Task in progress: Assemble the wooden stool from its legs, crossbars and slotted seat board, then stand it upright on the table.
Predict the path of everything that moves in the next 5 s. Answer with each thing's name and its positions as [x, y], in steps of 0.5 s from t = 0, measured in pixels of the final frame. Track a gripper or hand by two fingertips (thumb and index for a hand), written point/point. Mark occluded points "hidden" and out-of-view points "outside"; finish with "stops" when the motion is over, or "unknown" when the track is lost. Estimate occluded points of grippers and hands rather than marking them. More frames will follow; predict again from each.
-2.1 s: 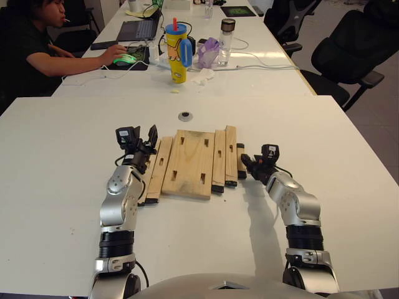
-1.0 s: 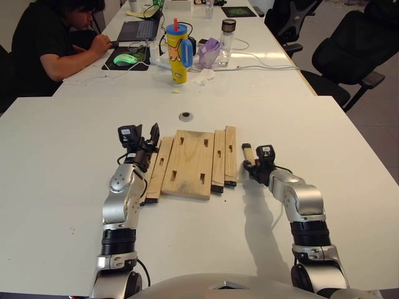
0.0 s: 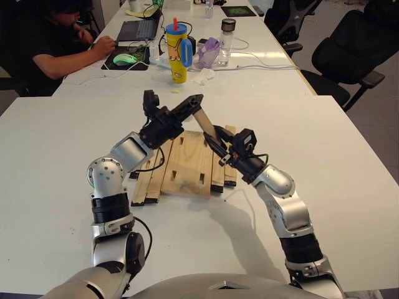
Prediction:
short wooden crossbar: [207, 126] [206, 125] [191, 121] [157, 136] [148, 147] [146, 149] [147, 149] stops
left gripper: [199, 95]/[203, 95] [196, 99]/[201, 100] [175, 96]/[181, 97] [138, 115]/[144, 115] [129, 128]/[134, 128] [130, 131]/[136, 130] [136, 130]/[141, 131] [141, 134]/[148, 135] [132, 128]/[147, 128] [120, 70]/[141, 69] [138, 109]/[154, 108]
right gripper: [203, 133]/[214, 125] [202, 132]/[213, 125] [204, 137]/[218, 128] [224, 136]/[239, 131] [227, 137]/[242, 133] [226, 137]/[241, 133] [222, 141]/[237, 136] [217, 145]/[232, 140] [215, 145]/[231, 140] [213, 145]/[228, 140] [211, 142]/[226, 138]
hand on the left: [110, 42]/[115, 44] [109, 42]/[113, 45] [101, 34]/[106, 38] [82, 36]/[86, 39] [78, 33]/[83, 37] [101, 35]/[105, 38] [106, 43]/[111, 46] stops
hand on the right: [89, 36]/[92, 42] [110, 30]/[115, 33] [111, 26]/[116, 28] [81, 35]/[79, 39] [85, 29]/[88, 35] [108, 28]/[114, 32] [116, 32]/[122, 34] stops

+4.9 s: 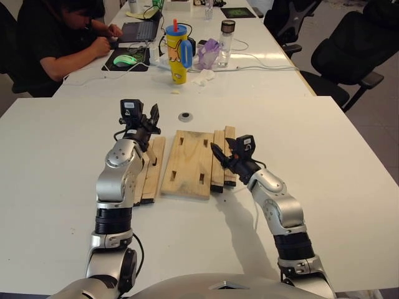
short wooden crossbar: hidden hidden [133, 162] [134, 162] [131, 159] [169, 127] [207, 95] [219, 96] [217, 106] [246, 127] [250, 136]
left gripper: [141, 104]/[156, 103] [128, 129]/[142, 129] [115, 153]/[127, 154] [127, 168]/[135, 169] [122, 165]/[132, 167] [157, 133]/[166, 139] [191, 100]/[200, 111] [201, 102]/[209, 113] [204, 99]/[213, 118] [182, 88]/[200, 99] [180, 86]/[200, 96]
right gripper: [211, 143]/[226, 138] [214, 141]/[229, 137] [218, 139]/[233, 135] [218, 140]/[233, 136] [218, 140]/[233, 135] [226, 105]/[237, 100] [233, 70]/[241, 65] [239, 66]/[244, 64] [235, 80]/[241, 78] [262, 108]/[269, 106] [266, 122]/[273, 120]

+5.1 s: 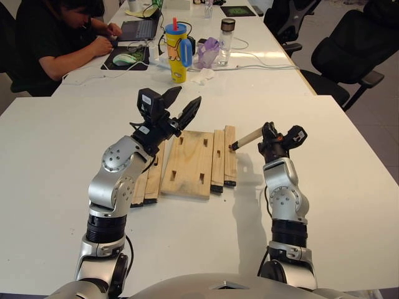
short wooden crossbar: [249, 138] [247, 137] [244, 137] [244, 138] [245, 139] [244, 138] [243, 137] stops
long wooden leg: [231, 156] [230, 156] [230, 156] [236, 157] [240, 157] stops
left gripper: [181, 87]/[201, 96] [181, 86]/[200, 96] [181, 86]/[200, 95] [180, 84]/[201, 93] [181, 83]/[202, 91] [182, 82]/[202, 91] [183, 82]/[203, 90] [142, 59]/[171, 66] [102, 65]/[135, 70] [136, 128]/[155, 132] [147, 131]/[156, 136]
right gripper: [266, 123]/[272, 122] [261, 122]/[268, 121] [257, 122]/[263, 120] [252, 123]/[257, 121] [248, 113]/[255, 110] [247, 83]/[257, 81] [247, 53]/[259, 51] [246, 84]/[257, 82] [257, 69]/[269, 67] [255, 71]/[268, 69] [244, 79]/[256, 77]

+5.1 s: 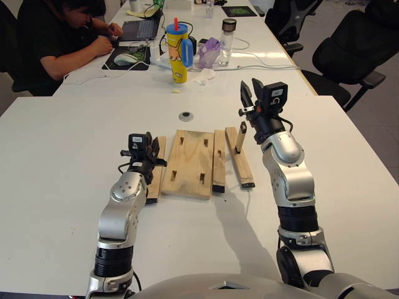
short wooden crossbar: [152, 149] [156, 92] [173, 85] [188, 90] [194, 99] [196, 111] [197, 133] [192, 143] [191, 139] [193, 138] [193, 142]
long wooden leg: [156, 169] [163, 111] [195, 110] [215, 119] [222, 130] [228, 137] [232, 146] [227, 147] stops
left gripper: [149, 132]/[156, 137] [143, 67]/[153, 73] [153, 50]/[163, 55] [165, 50]/[178, 54] [174, 53]/[186, 57] [161, 71]/[172, 74] [157, 135]/[166, 144] [178, 176]/[184, 191] stops
right gripper: [242, 81]/[253, 78] [240, 88]/[250, 87] [238, 100]/[247, 99] [240, 98]/[252, 95] [240, 98]/[251, 95] [242, 107]/[248, 107] [239, 121]/[239, 129] [229, 125]/[226, 139] stops

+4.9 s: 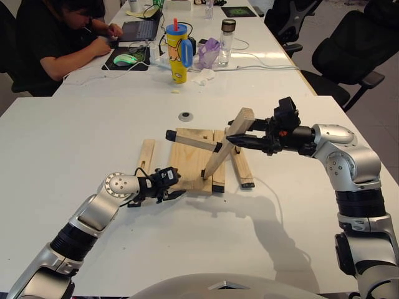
short wooden crossbar: [194, 141] [190, 143] [189, 144] [186, 153] [190, 146] [188, 146] [189, 146] [190, 146] [191, 146] [190, 145] [189, 144]
long wooden leg: [228, 144] [225, 146] [223, 145] [219, 152] [222, 143] [219, 142] [220, 143] [221, 143] [222, 143] [221, 140] [220, 137]
long wooden leg: [219, 161] [219, 161] [219, 161] [220, 162] [221, 162] [220, 162] [220, 163] [222, 162] [225, 160] [222, 147] [229, 94]
slotted wooden seat board: [191, 161] [191, 161] [191, 161] [193, 160] [194, 155] [192, 155] [193, 157] [194, 157] [195, 157] [193, 155] [190, 153]
left gripper: [181, 176]/[186, 191] [181, 176]/[186, 191] [181, 176]/[186, 191] [182, 175]/[189, 189] [185, 172]/[192, 184] stops
right gripper: [228, 123]/[226, 137] [224, 125]/[222, 140] [222, 125]/[220, 140] [218, 134]/[213, 152] [233, 128]/[220, 147] [244, 152]/[231, 161] [234, 172]/[219, 179] [234, 173]/[219, 178] [236, 169]/[223, 173] [232, 158]/[221, 161] [243, 119]/[228, 122]
hand on the left: [107, 43]/[111, 48] [106, 43]/[110, 48] [105, 41]/[109, 45] [105, 43]/[110, 46] [106, 44]/[111, 47] [103, 46]/[107, 49] [107, 50]/[111, 54] [109, 51]/[114, 56] [110, 52]/[115, 57] [110, 51]/[115, 56] [107, 46]/[112, 51]
hand on the right: [116, 31]/[122, 33] [116, 31]/[122, 33] [116, 32]/[123, 34] [119, 35]/[125, 37] [118, 37]/[125, 39] [116, 39]/[122, 41] [118, 42]/[125, 45] [120, 43]/[126, 45] [122, 42]/[128, 45] [121, 41]/[127, 44] [118, 36]/[124, 38]

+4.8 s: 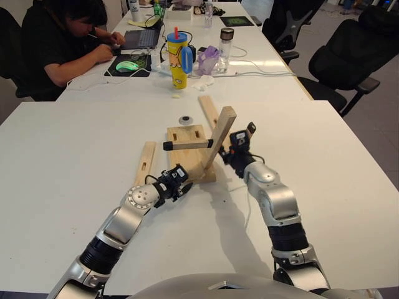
short wooden crossbar: [188, 145] [189, 143] [189, 143] [189, 143] [189, 143] [189, 143] [189, 143] [190, 143] [193, 143] [197, 142] [200, 142]
long wooden leg: [219, 138] [221, 136] [221, 136] [221, 136] [221, 136] [221, 136] [221, 136] [222, 136] [225, 136] [229, 135] [232, 135]
long wooden leg: [218, 128] [244, 44] [221, 71] [203, 105] [196, 137] [196, 149] [150, 162] [138, 138] [145, 137] [152, 136] [159, 138]
left gripper: [186, 172]/[192, 184] [182, 173]/[190, 186] [171, 127]/[174, 137] [169, 98]/[169, 107] [177, 102]/[175, 111] [177, 118]/[177, 126] [135, 142]/[139, 148] [127, 120]/[133, 130] [137, 118]/[143, 130] [146, 117]/[152, 130] [154, 120]/[159, 134]
right gripper: [231, 145]/[220, 148] [259, 82]/[241, 83] [250, 108]/[238, 117] [238, 137]/[232, 149] [229, 157]/[226, 171] [228, 164]/[224, 178] [212, 176]/[204, 188] [199, 174]/[188, 190] [203, 172]/[192, 187] [207, 169]/[196, 185] [210, 168]/[199, 184]
hand on the left: [108, 49]/[113, 54] [105, 42]/[110, 46] [105, 42]/[109, 46] [105, 42]/[109, 46] [106, 42]/[110, 47] [106, 42]/[110, 47] [112, 42]/[117, 46] [113, 44]/[118, 47] [118, 41]/[123, 45] [122, 39]/[127, 42] [124, 38]/[129, 42]
hand on the right: [119, 40]/[125, 42] [116, 31]/[122, 32] [116, 31]/[122, 32] [115, 31]/[122, 32] [116, 31]/[122, 32] [116, 31]/[122, 32] [117, 30]/[123, 31] [115, 29]/[121, 31] [117, 30]/[123, 32] [119, 31]/[125, 34] [121, 33]/[127, 35]

